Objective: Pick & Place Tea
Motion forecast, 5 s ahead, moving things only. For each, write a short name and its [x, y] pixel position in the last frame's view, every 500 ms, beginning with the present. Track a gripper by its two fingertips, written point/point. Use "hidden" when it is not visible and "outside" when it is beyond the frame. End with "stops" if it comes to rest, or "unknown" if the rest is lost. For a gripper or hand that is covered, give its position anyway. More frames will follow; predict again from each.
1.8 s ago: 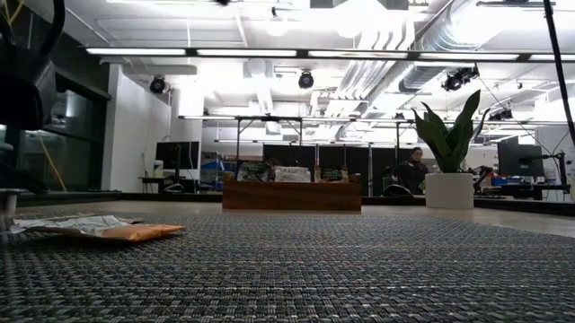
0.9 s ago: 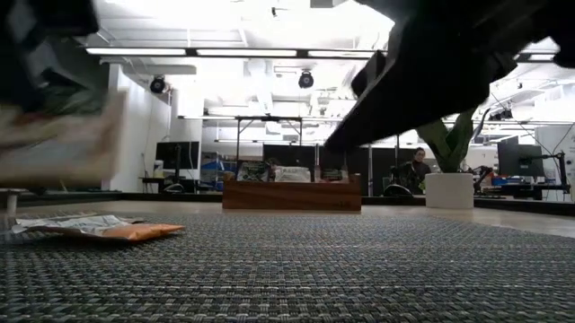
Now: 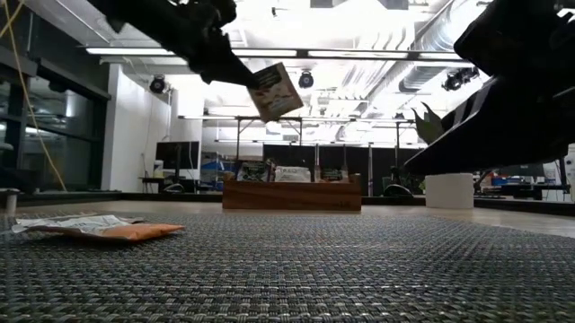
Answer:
beige and green tea packet: [274, 92] [323, 100] [329, 128] [333, 153] [333, 165] hidden hidden hidden hidden hidden hidden
robot's left gripper: [257, 82]/[257, 82] [307, 89]/[307, 89] [328, 124]/[328, 124] [323, 137]/[323, 137] [320, 156]/[320, 156] [319, 157]/[320, 157] [315, 155]/[318, 155] [291, 146]/[291, 146] [282, 113]/[282, 113] [234, 97]/[234, 97] [173, 121]/[173, 121]
robot's right gripper: [413, 166]/[412, 166] [416, 172]/[415, 172] [412, 171]/[412, 171] [398, 175]/[397, 175] [398, 175]/[397, 175] [399, 178]/[398, 178] [399, 178]/[398, 178] [401, 181]/[400, 181] [403, 184]/[402, 183] [399, 179]/[398, 179] [335, 131]/[335, 131]

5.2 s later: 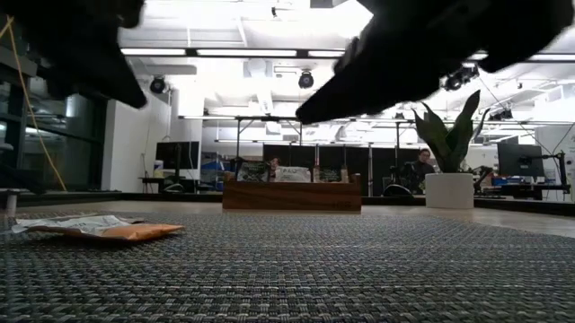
robot's left gripper: [149, 104]/[149, 104] [108, 131]/[108, 131] [101, 173]/[101, 173] [95, 177]/[95, 177] [95, 177]/[95, 177] [95, 177]/[95, 177] [67, 193]/[67, 193] [49, 207]/[61, 195] [64, 215]/[101, 186] [56, 225]/[89, 202] [77, 215]/[105, 194]
robot's right gripper: [303, 111]/[302, 111] [177, 146]/[178, 146] [138, 157]/[138, 157] [116, 179]/[116, 179] [122, 185]/[122, 185] [118, 230]/[118, 230] [132, 247]/[132, 247] [138, 257]/[138, 257] stops

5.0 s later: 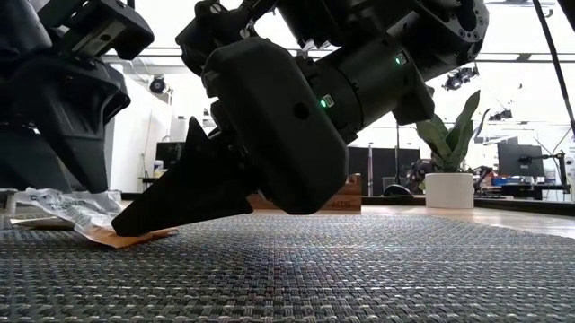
white and orange tea packet: [96, 218] [97, 217] [101, 212] [157, 160] [218, 130] [260, 134] [286, 144] [290, 161] [290, 171] [283, 181] [282, 183]
beige tea packet: [79, 221] [79, 221] [79, 221] [79, 221] [87, 221] [101, 221] [110, 221] stops
robot's left gripper: [77, 215]/[105, 194] [82, 209]/[83, 208] [89, 206]/[89, 206] [142, 150]/[142, 150] [236, 100]/[236, 100] [278, 108]/[278, 108] [282, 138]/[282, 138] [282, 156]/[282, 156] [285, 162]/[285, 162] [278, 169]/[277, 170] [288, 144]/[287, 153]
robot's right gripper: [139, 259]/[139, 259] [138, 259]/[138, 259] [137, 164]/[137, 164] [311, 172]/[311, 172] [409, 239]/[409, 239] [402, 197]/[402, 197] [393, 187]/[393, 187] [395, 190]/[395, 190] stops

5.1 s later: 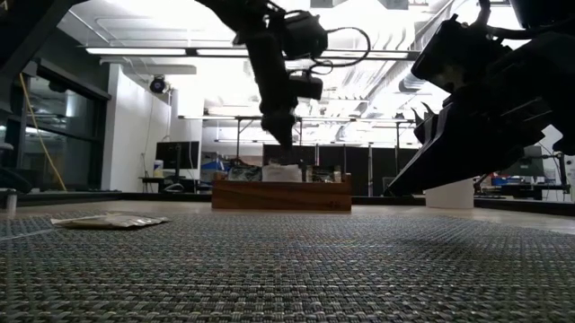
beige tea packet: [110, 221] [110, 221] [110, 221] [110, 221] [110, 221] [110, 221] [112, 221] [118, 220] [125, 219] [128, 219] [141, 219]
robot's left gripper: [287, 139]/[287, 149] [260, 126]/[261, 132] [225, 110]/[228, 114] [168, 144]/[170, 145] [124, 151]/[130, 143] [108, 189]/[109, 188] [104, 193]/[104, 193] [105, 220]/[105, 220] [102, 250]/[102, 250] [102, 253]/[102, 253] [118, 251]/[118, 251]
robot's right gripper: [396, 191]/[396, 191] [398, 193]/[398, 193] [399, 194]/[399, 194] [394, 190]/[394, 190] [354, 157]/[354, 157] [330, 138]/[330, 138] [327, 132]/[327, 132] [327, 132]/[327, 132] [307, 103]/[307, 103] [247, 94]/[247, 95] [235, 150]/[235, 158]

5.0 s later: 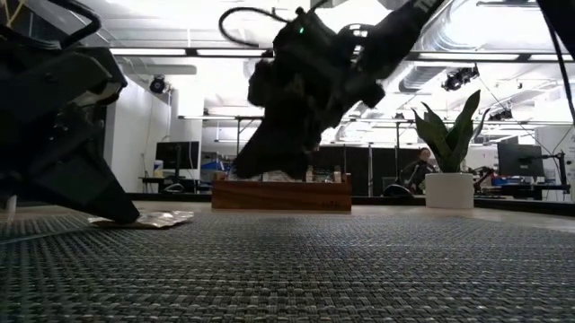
beige tea packet: [142, 219] [142, 219] [142, 218] [142, 216] [142, 216] [141, 214] [149, 205] [209, 177] [285, 177] [300, 172] [315, 167]
robot's left gripper: [118, 251]/[118, 251] [120, 250]/[120, 250] [120, 250]/[120, 250] [119, 249]/[119, 249] [120, 250]/[120, 250] [120, 250]/[120, 250] [105, 228]/[105, 228] [104, 210]/[104, 210] [105, 209]/[105, 209] [107, 211]/[107, 211] [111, 206]/[111, 206]
robot's right gripper: [235, 157]/[235, 165] [208, 168]/[211, 186] [172, 181]/[180, 197] [149, 206]/[160, 221] [145, 206]/[155, 221] [149, 207]/[151, 210] [151, 197]/[151, 198] [210, 161]/[211, 161] [289, 166]/[289, 166] [323, 181]/[323, 181] [334, 156]/[334, 156]

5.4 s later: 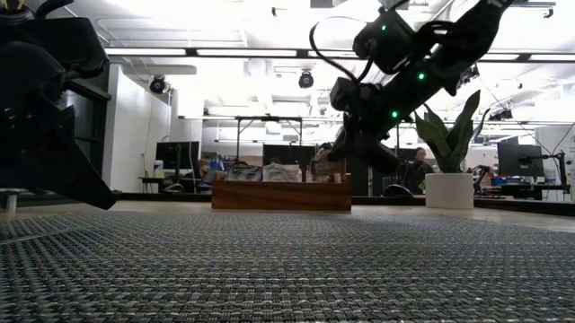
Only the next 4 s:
beige tea packet: [327, 163] [327, 169] [328, 174] [328, 179] stops
robot's left gripper: [112, 206]/[112, 206] [112, 206]/[112, 206] [112, 205]/[112, 205] [112, 205]/[112, 206] [111, 207]/[111, 207] [115, 203]/[115, 203] [147, 136]/[147, 136] [201, 129]/[201, 129] [195, 96]/[195, 96]
robot's right gripper: [327, 157]/[327, 157] [325, 163]/[325, 163] [326, 167]/[326, 166] [329, 173]/[328, 168] [332, 175]/[330, 165] [337, 156]/[337, 150] [364, 122]/[364, 122] [383, 131]/[383, 131] [407, 96]/[407, 96]

